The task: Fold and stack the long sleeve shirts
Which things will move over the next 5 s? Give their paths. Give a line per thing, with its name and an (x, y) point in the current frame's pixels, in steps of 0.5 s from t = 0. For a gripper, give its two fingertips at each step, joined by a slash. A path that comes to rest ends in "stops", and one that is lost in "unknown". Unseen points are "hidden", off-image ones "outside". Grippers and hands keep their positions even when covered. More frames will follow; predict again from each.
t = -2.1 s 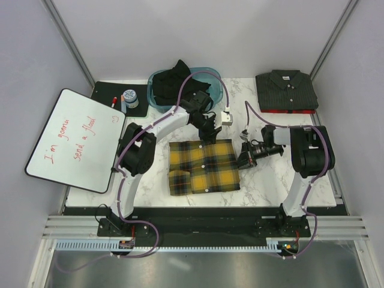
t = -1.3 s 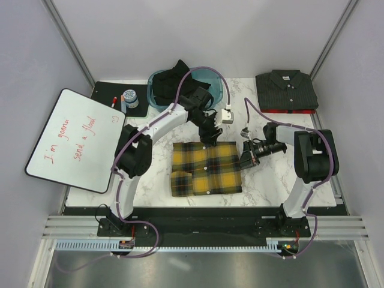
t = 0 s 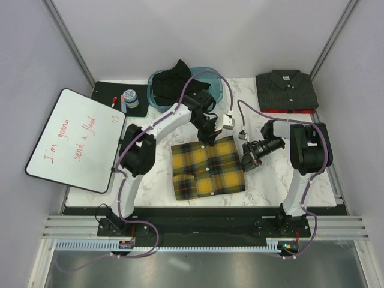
yellow plaid shirt: (208, 168) (207, 164) (207, 164) (206, 164) (205, 155) (206, 150) (206, 150) (206, 151) stops
robot's left gripper: (213, 145)/(213, 145) (212, 144)/(212, 144) (188, 122)/(193, 136) (174, 142)/(179, 149) (180, 126)/(184, 130) (175, 110)/(185, 126) (199, 166)/(205, 166) (190, 170)/(196, 166) (194, 168)/(199, 168) (187, 177)/(194, 174) (198, 128)/(206, 126)
robot's right gripper: (238, 172)/(238, 172) (235, 173)/(235, 173) (245, 158)/(251, 157) (230, 163)/(233, 161) (229, 157)/(234, 155) (225, 126)/(235, 117) (205, 157)/(212, 159) (214, 163)/(220, 169) (209, 167)/(214, 167) (216, 176)/(222, 180) (210, 132)/(215, 133)

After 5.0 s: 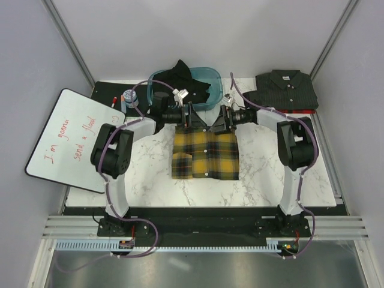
yellow plaid shirt: (206, 154) (216, 160) (208, 167) (208, 167) (208, 167) (208, 167) (207, 167) (205, 166) (195, 153) (176, 103) (180, 128)
robot's left gripper: (198, 128)/(206, 126) (191, 160)/(200, 154) (168, 153)/(178, 150) (168, 166)/(177, 162) (174, 166)/(180, 163) (177, 166)/(181, 163) (180, 165)/(183, 162) (182, 163)/(183, 163) (175, 142)/(175, 142) (183, 110)/(183, 110) (191, 180)/(192, 181)
robot's right gripper: (210, 132)/(215, 134) (202, 140)/(208, 139) (192, 156)/(196, 148) (198, 155)/(201, 152) (188, 163)/(190, 162) (188, 163)/(190, 162) (187, 162)/(189, 162) (187, 162)/(189, 161) (204, 138)/(211, 136) (239, 129)/(245, 130) (246, 143)/(251, 145)

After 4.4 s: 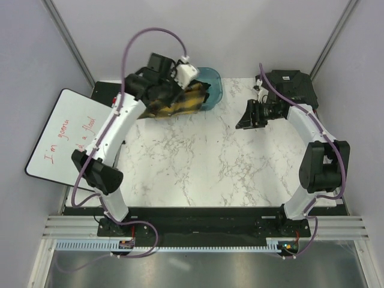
yellow plaid shirt: (175, 101) (179, 125) (183, 150) (187, 167) (191, 171) (194, 175) (197, 178) (199, 182) (201, 184) stops
robot's left gripper: (176, 100)/(176, 100) (187, 179)/(187, 179) (207, 155)/(213, 166) (168, 148)/(173, 153) (183, 188)/(183, 189) (181, 142)/(184, 146) (169, 162)/(170, 163) (182, 184)/(184, 187) (181, 150)/(185, 156) (178, 164)/(181, 169) (177, 162)/(180, 168)
robot's right gripper: (236, 127)/(243, 127) (246, 141)/(252, 144) (242, 154)/(248, 157) (225, 173)/(229, 175) (215, 138)/(216, 138) (230, 136)/(237, 134) (228, 178)/(229, 178) (220, 143)/(223, 142) (233, 141)/(237, 139) (229, 163)/(232, 162) (229, 148)/(233, 145)

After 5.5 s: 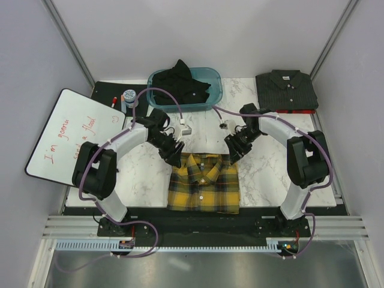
yellow plaid shirt: (203, 183) (203, 183) (203, 183) (204, 176) (205, 168) (205, 166) (205, 166) (205, 165) stops
robot's left gripper: (177, 161)/(181, 167) (176, 162)/(180, 167) (177, 164)/(177, 164) (177, 154)/(177, 154) (176, 153)/(176, 153) (171, 135)/(178, 142) (183, 172)/(188, 173) (201, 155)/(206, 167) (226, 180)/(224, 194) (235, 182)/(235, 185) (235, 179)/(235, 180)
robot's right gripper: (231, 164)/(235, 160) (229, 167)/(233, 163) (231, 167)/(231, 167) (235, 157)/(235, 157) (233, 152)/(233, 152) (236, 141)/(240, 138) (225, 181)/(228, 182) (239, 157)/(243, 158) (246, 158)/(253, 165) (245, 160)/(252, 169) (238, 162)/(243, 173)

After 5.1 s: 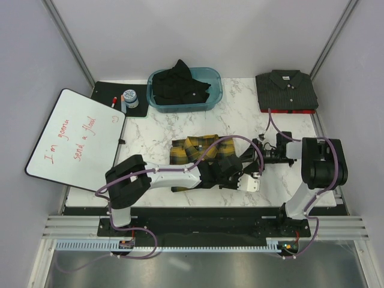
yellow plaid shirt: (203, 163) (203, 162) (204, 163) (218, 157) (243, 139) (249, 121) (253, 103) (257, 86) (262, 80) (267, 76) (270, 73)
robot's left gripper: (235, 179)/(235, 180) (234, 177)/(234, 177) (234, 176)/(234, 176) (219, 155)/(221, 172) (191, 146)/(198, 166) (185, 146)/(193, 166) (181, 149)/(189, 169) (178, 152)/(186, 173) stops
robot's right gripper: (236, 162)/(241, 172) (227, 158)/(231, 166) (223, 155)/(226, 161) (240, 144)/(240, 144) (262, 131)/(262, 131) (268, 102)/(268, 102) (267, 78)/(267, 78) (269, 72)/(269, 72) (275, 65)/(275, 65) (277, 63)/(277, 63) (282, 59)/(282, 59)

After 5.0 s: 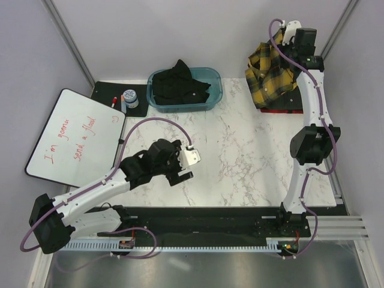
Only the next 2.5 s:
yellow plaid shirt: (271, 73) (277, 77) (281, 82) (284, 86) (288, 85) (289, 85)
robot's left gripper: (177, 154)/(185, 174) (177, 155)/(185, 175) (178, 156)/(185, 176) (178, 158)/(185, 178) (175, 151)/(185, 169) (171, 126)/(185, 138)
robot's right gripper: (282, 59)/(282, 59) (292, 63)/(292, 63) (300, 67)/(300, 67) (306, 77)/(309, 76) (311, 73)/(331, 67) (315, 39)/(341, 34)

